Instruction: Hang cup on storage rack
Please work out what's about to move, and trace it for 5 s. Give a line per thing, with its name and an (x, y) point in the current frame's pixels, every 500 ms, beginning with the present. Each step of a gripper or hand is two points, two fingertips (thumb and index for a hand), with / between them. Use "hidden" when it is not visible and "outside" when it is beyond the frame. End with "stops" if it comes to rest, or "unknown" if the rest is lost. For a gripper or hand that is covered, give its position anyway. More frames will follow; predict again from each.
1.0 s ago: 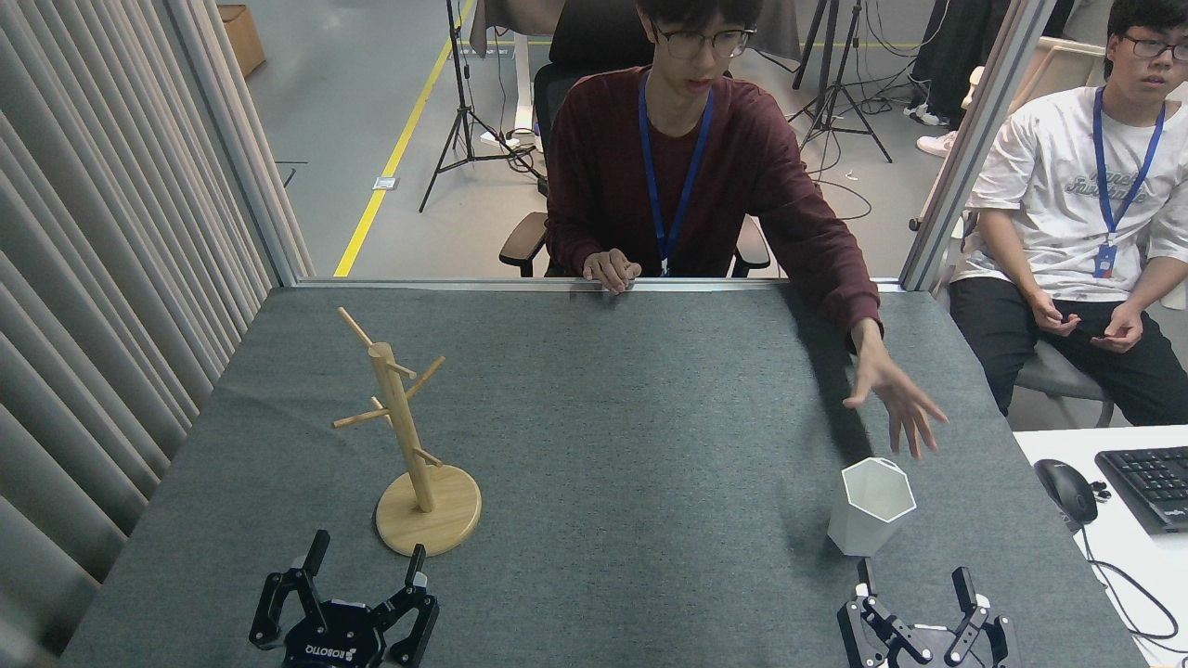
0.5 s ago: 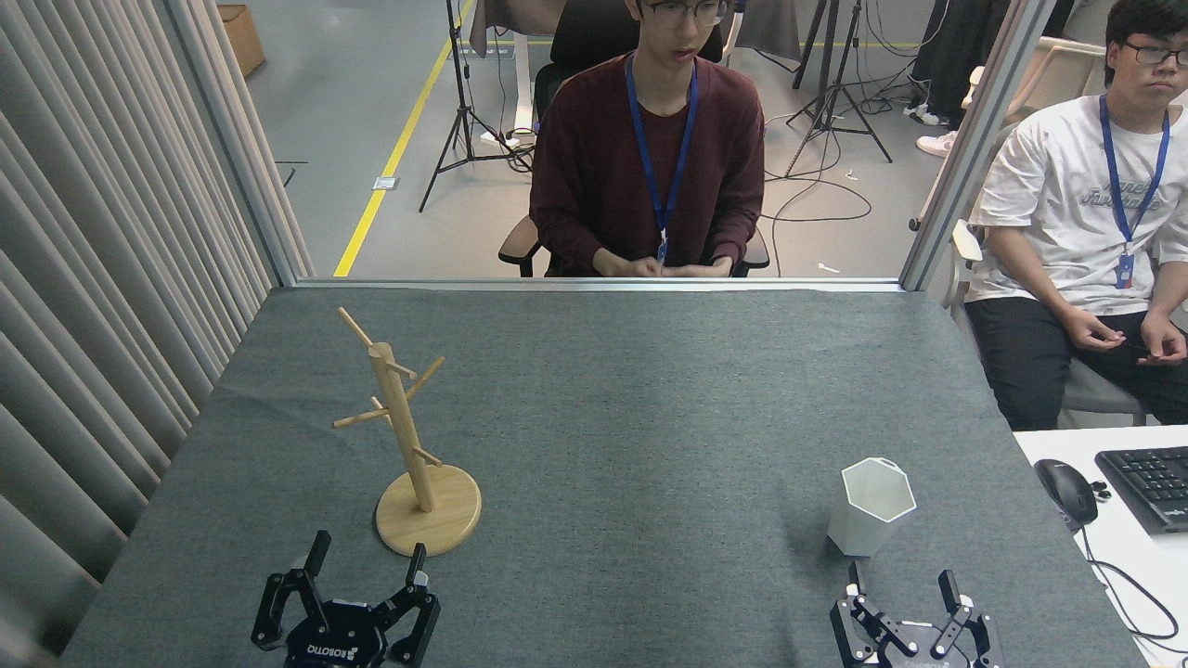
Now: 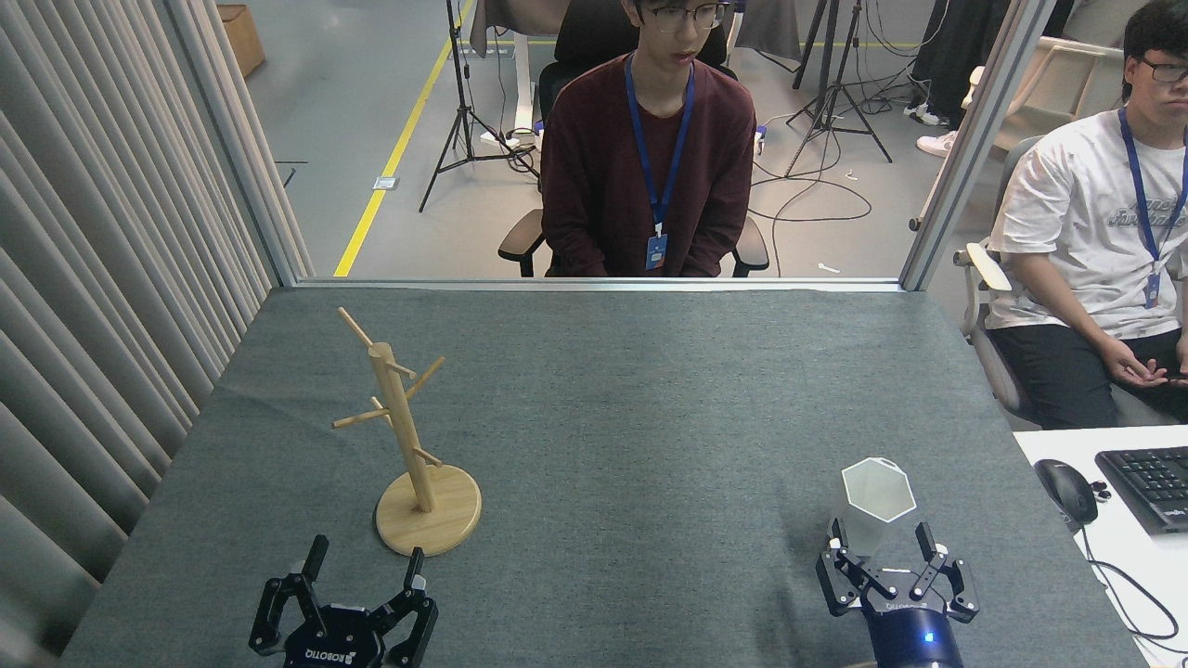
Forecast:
white hexagonal cup: (871, 507) (871, 502) (873, 497) (879, 495) (872, 490) (849, 456) (667, 462) (574, 503) (539, 530) (526, 543) (486, 533)
hand of person in white on the right: (1181, 371)/(1169, 380) (1178, 368)/(1166, 378) (1165, 358)/(1153, 373) (1162, 360)/(1154, 375) (1158, 360)/(1151, 375) stops
robot's left gripper: (326, 536)/(414, 545) (324, 536)/(412, 545) (323, 529)/(412, 538) (322, 527)/(411, 537) (321, 528)/(410, 539) (353, 527)/(439, 550) (479, 545)/(550, 598) (491, 532)/(561, 586) (507, 519)/(577, 577) (531, 516)/(566, 544) (524, 516)/(558, 543)
robot's right gripper: (915, 522)/(839, 522) (908, 501)/(834, 500) (914, 494)/(840, 492) (925, 490)/(851, 488) (902, 475)/(848, 474) (891, 449)/(840, 451) (661, 422)/(603, 440) (599, 489)/(538, 515) (556, 510)/(494, 539) (562, 521)/(468, 567) (738, 435)/(644, 436)

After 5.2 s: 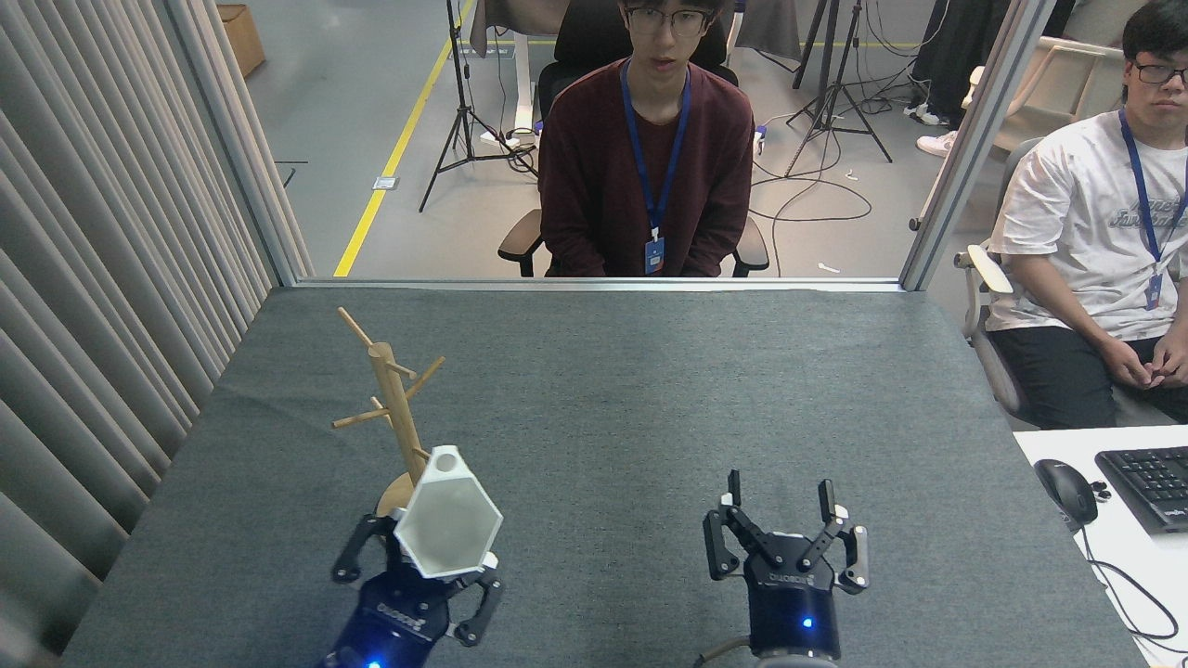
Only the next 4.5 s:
white hexagonal cup: (447, 520) (288, 508) (284, 488) (307, 466) (335, 462) (348, 467) (358, 466) (376, 458) stops
robot's left gripper: (451, 489)/(490, 509) (234, 485)/(278, 491) (248, 456)/(283, 465) (275, 435)/(307, 446) (308, 436)/(337, 448) (300, 437)/(363, 465) (305, 460)/(366, 489) (297, 505)/(369, 533) (290, 526)/(375, 527) unknown
robot's right gripper: (816, 476)/(732, 470) (855, 485)/(771, 480) (864, 490)/(780, 484) (862, 492)/(779, 485) (862, 495)/(779, 489) (871, 498)/(788, 490) (871, 498)/(788, 490) (872, 497)/(789, 489) (906, 531)/(821, 530) unknown

